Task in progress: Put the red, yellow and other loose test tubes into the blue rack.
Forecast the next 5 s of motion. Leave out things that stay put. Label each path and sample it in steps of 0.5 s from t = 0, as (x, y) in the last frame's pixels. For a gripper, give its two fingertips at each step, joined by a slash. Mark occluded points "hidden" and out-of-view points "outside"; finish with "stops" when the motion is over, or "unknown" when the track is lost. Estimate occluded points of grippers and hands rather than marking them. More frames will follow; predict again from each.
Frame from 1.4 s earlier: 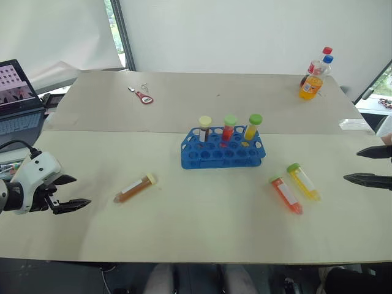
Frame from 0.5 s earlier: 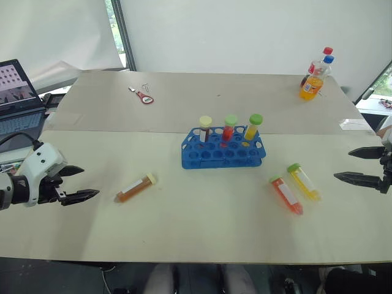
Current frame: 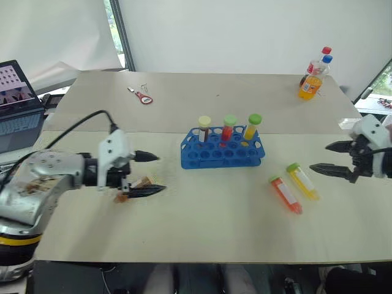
yellow test tube with green cap: (304, 182) (306, 179) (309, 176) (314, 159) (262, 135) (255, 136) (253, 135) (254, 136) (252, 143) stops
red test tube with green cap: (287, 195) (287, 195) (287, 195) (287, 195) (287, 195) (287, 195) hidden (282, 194) hidden (282, 194) (277, 190)
left gripper: (160, 159)/(167, 187) (180, 164)/(182, 195) (199, 169)/(198, 202) (206, 167)/(206, 200) (197, 160)/(203, 191) (200, 161)/(205, 193) (202, 157)/(209, 187) (206, 150)/(216, 178) (207, 146)/(220, 173) (196, 161)/(202, 190) (189, 176)/(188, 209)
right gripper: (325, 148)/(309, 167) (317, 154)/(304, 168) (309, 160)/(298, 169) (309, 150)/(299, 156) (269, 124)/(253, 127) (261, 125)/(246, 127) (259, 123)/(244, 125) (262, 126)/(247, 124) (266, 134)/(241, 137) (287, 159)/(265, 162) (283, 163)/(267, 174)

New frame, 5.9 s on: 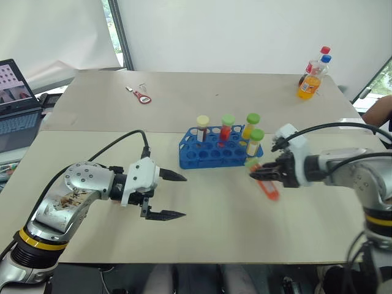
yellow test tube with green cap: (254, 146) hidden hidden hidden hidden (259, 146) (259, 146) (259, 146) (261, 147) stops
red test tube with green cap: (262, 179) (230, 143) (228, 137) (229, 140) (232, 144) (234, 148) (234, 148) (234, 148) (236, 147) stops
brown test tube with cream cap: (134, 189) (135, 188) (135, 188) (136, 188) (136, 187) (137, 187) (137, 187) (177, 158) (207, 139) (218, 135) (220, 135)
left gripper: (187, 180)/(186, 214) (181, 168)/(185, 199) (180, 169)/(184, 201) (167, 171)/(173, 200) (152, 172)/(159, 198) (136, 173)/(145, 196) (141, 178)/(149, 192) (181, 147)/(189, 159) (210, 127)/(219, 136) (219, 124)/(229, 132) (220, 124)/(230, 132)
right gripper: (258, 168)/(249, 175) (235, 131)/(221, 136) (235, 125)/(220, 128) (231, 141)/(218, 152) (226, 161)/(217, 181) (221, 180)/(215, 211) (222, 183)/(217, 214) (238, 177)/(229, 206) (254, 170)/(241, 197) (265, 168)/(248, 193) (269, 171)/(251, 195)

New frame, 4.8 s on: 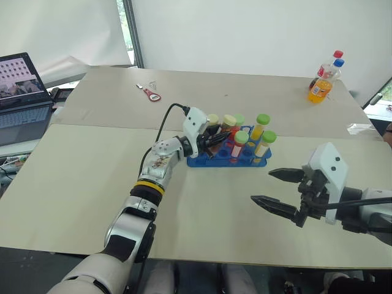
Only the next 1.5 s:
brown test tube with cream cap: (221, 136) (216, 138) (212, 143) (209, 146)
left gripper: (221, 126)/(231, 133) (214, 129)/(227, 135) (193, 138)/(206, 151) (156, 148)/(167, 172)
right gripper: (268, 173)/(251, 197) (269, 169)/(249, 190) (276, 161)/(256, 183) (293, 151)/(274, 176)

